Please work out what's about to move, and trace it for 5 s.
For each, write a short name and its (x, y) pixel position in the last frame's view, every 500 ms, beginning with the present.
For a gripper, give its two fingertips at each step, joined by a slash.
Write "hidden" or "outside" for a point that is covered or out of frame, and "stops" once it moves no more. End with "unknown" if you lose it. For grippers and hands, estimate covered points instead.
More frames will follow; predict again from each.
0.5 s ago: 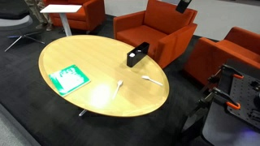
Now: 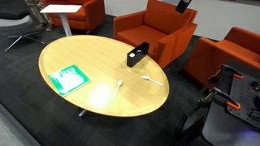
gripper: (183, 2)/(178, 11) (169, 17)/(157, 24) (143, 44)/(127, 49) (127, 62)/(111, 65) (129, 63)/(113, 66) (129, 76)/(114, 76) (127, 84)/(113, 84) (125, 86)/(112, 85) (122, 86)/(113, 86) (118, 85)/(116, 85) (117, 83)/(115, 83)

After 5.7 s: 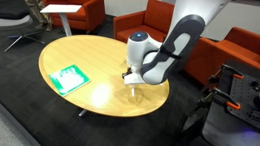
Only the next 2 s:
white plastic fork: (133, 86) (144, 92) (145, 93) (142, 94) (142, 94)
gripper: (133, 82)/(131, 82) (145, 89)/(143, 89) (145, 90)/(144, 90) (146, 88)/(138, 88) (150, 83)/(136, 83)

